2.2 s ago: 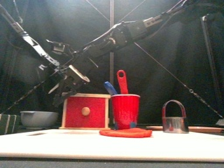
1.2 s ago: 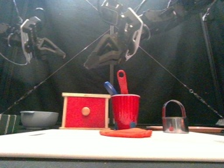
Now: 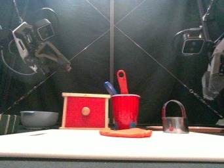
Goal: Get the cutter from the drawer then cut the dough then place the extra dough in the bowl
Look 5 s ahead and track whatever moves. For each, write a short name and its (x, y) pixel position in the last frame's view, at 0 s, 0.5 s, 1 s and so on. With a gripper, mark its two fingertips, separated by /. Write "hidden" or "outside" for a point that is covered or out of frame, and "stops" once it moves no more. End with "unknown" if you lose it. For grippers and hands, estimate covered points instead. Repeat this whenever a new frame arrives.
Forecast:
round metal cutter with handle: (175, 119) (175, 119) (175, 119) (175, 119) (175, 119) (168, 114) (160, 107) (140, 100) (135, 103) (130, 107) (125, 110)
left gripper: (70, 67)/(68, 70) (74, 70)/(72, 74) (79, 73)/(76, 77) (83, 76)/(80, 80) (82, 79)/(80, 83) stops
right gripper: (209, 100)/(204, 98) (199, 103)/(194, 102) (189, 106)/(184, 106) (180, 109)/(174, 110) (182, 110)/(174, 113) (175, 106)/(169, 107) (164, 100)/(162, 99) (146, 94)/(144, 92) (141, 96)/(139, 94) (137, 98)/(135, 97) (132, 100)/(130, 99)

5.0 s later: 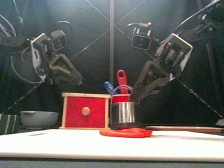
round metal cutter with handle: (125, 110) (130, 113) stops
left gripper: (82, 80)/(79, 85) (82, 81)/(79, 85) (81, 81)/(79, 85) (83, 78)/(80, 83) (88, 74)/(86, 80) (96, 76)/(93, 83) (103, 77)/(100, 86) (114, 86)/(108, 95) (121, 95)/(113, 102) (123, 98)/(115, 104) (124, 100)/(116, 106)
right gripper: (132, 100)/(130, 99) (130, 103)/(133, 102) (128, 98)/(135, 96) (129, 69)/(136, 64) (133, 45)/(140, 34) (136, 62)/(142, 57) (140, 80)/(143, 80) (140, 90)/(142, 93) (140, 97)/(138, 99) (140, 102)/(136, 103) (140, 104)/(136, 104)

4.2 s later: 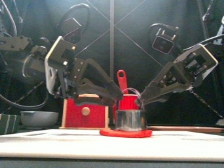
left gripper: (122, 97)/(114, 103) (123, 99)/(116, 105) (124, 100)/(117, 106) (125, 102)/(118, 108) (124, 104)/(120, 108) (124, 104)/(120, 108) (124, 105)/(120, 108) (124, 106)/(121, 109) (125, 108)/(122, 111) (126, 111)/(123, 113) (126, 111)/(123, 114)
right gripper: (141, 101)/(136, 102) (140, 103)/(136, 103) (140, 104)/(136, 104) (139, 106)/(137, 105) (139, 106)/(137, 104) (138, 107)/(137, 105) (138, 108)/(137, 106) (138, 109)/(137, 107) (138, 110)/(137, 109) (139, 112)/(137, 111) (139, 113)/(137, 112)

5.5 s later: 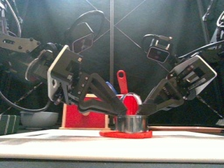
round metal cutter with handle: (132, 117) (132, 117) (132, 117) (132, 117) (132, 117) (132, 116) (131, 116) (131, 116) (131, 115) (130, 113) (131, 115)
left gripper: (127, 112)/(124, 114) (127, 112)/(124, 114) (128, 112)/(124, 114) (129, 111)/(123, 114) (129, 110)/(122, 114) (128, 110)/(120, 114) (127, 108)/(119, 111) (124, 103)/(117, 108) (117, 101)/(112, 105) (112, 109)/(109, 112) (114, 118)/(112, 120)
right gripper: (139, 113)/(137, 112) (138, 114)/(137, 112) (138, 113)/(137, 112) (139, 113)/(137, 112) (141, 112)/(137, 112) (141, 112)/(138, 112) (141, 109)/(138, 109) (142, 106)/(138, 105) (141, 105)/(137, 103) (140, 104)/(136, 102) (145, 110)/(142, 107)

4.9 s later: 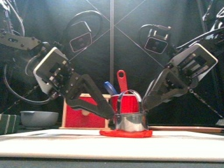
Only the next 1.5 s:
left gripper: (114, 116)/(112, 118) (116, 127)/(114, 127) (114, 128)/(112, 128) (114, 129)/(112, 129)
right gripper: (145, 110)/(142, 107) (144, 109)/(141, 106) (137, 100)/(133, 100) (129, 103)/(128, 101)

